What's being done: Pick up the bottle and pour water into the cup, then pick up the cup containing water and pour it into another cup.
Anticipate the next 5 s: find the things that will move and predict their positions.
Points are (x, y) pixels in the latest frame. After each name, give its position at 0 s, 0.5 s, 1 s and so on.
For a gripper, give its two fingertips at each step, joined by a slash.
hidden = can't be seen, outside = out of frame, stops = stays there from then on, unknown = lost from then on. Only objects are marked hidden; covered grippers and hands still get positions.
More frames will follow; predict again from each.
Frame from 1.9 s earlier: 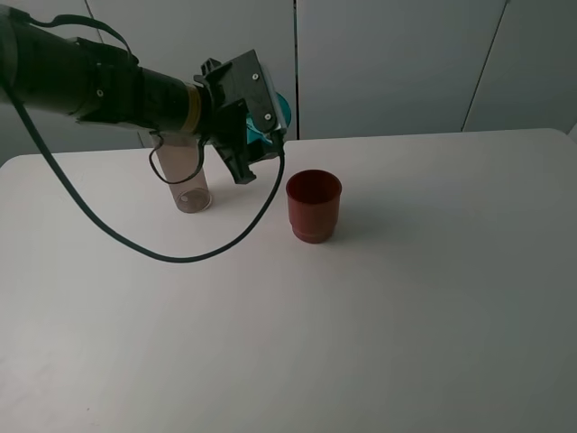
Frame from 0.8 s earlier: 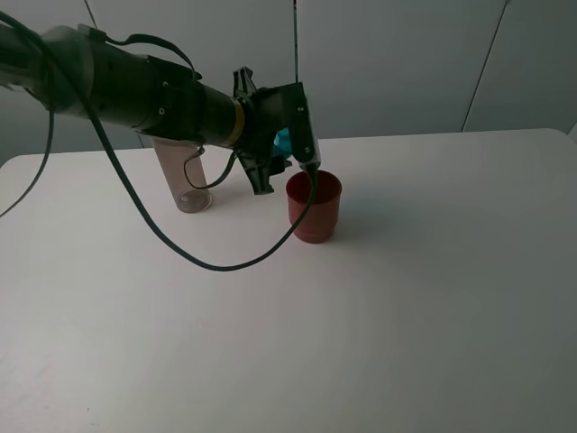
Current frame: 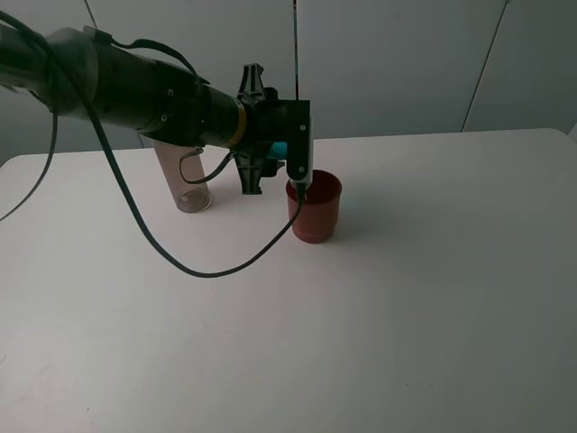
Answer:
teal translucent cup: (283, 137) (283, 138) (282, 137) (282, 136) (284, 136) (285, 136) (286, 136) (293, 130) stops
black robot gripper: (284, 164)/(286, 114) (283, 164)/(287, 114) (279, 162)/(289, 113) (277, 161)/(291, 112) (277, 160)/(293, 112) (276, 159)/(295, 112) (275, 158)/(297, 112) (281, 152)/(304, 106) (282, 148)/(311, 103) stops

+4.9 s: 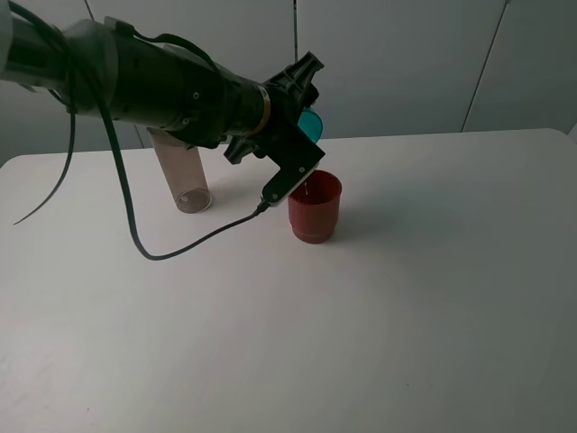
teal translucent cup: (295, 127) (300, 125) (318, 120) (258, 175) (223, 202) (223, 238) (223, 237) stops
black robot gripper: (278, 146)/(313, 105) (291, 148)/(312, 102) (334, 149)/(311, 104) (282, 201)/(259, 163) (252, 218)/(227, 185) (254, 254)/(231, 221) (255, 251)/(231, 218) (252, 215)/(224, 178) (192, 121)/(181, 102) (72, 73)/(70, 56) outside

